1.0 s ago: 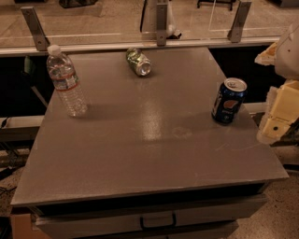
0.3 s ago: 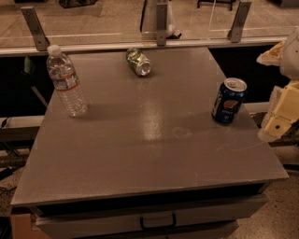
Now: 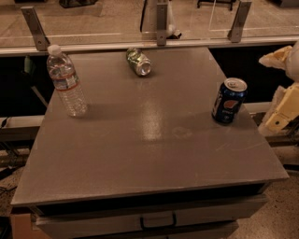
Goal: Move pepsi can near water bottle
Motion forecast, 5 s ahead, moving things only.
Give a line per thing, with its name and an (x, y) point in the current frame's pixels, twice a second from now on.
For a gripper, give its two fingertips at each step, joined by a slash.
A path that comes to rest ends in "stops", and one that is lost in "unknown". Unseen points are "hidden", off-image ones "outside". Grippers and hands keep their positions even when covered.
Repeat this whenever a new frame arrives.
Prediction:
blue Pepsi can: (229, 101) (229, 101) (229, 101) (228, 100) (228, 97) (228, 93) (203, 84) (166, 74) (129, 70) (109, 79) (100, 85)
robot gripper: (262, 132)/(260, 61) (257, 127)/(258, 65) (243, 123)/(245, 69) (228, 113)/(232, 81) (223, 104)/(228, 84) (222, 99)/(227, 82) (197, 90)/(201, 73) (161, 80)/(164, 62) (123, 76)/(126, 58) (103, 85)/(107, 67) (93, 91)/(97, 73)

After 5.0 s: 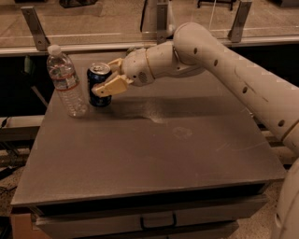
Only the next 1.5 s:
robot gripper: (93, 91)/(97, 73) (93, 96)/(96, 71) (92, 102)/(96, 68) (92, 105)/(95, 67)

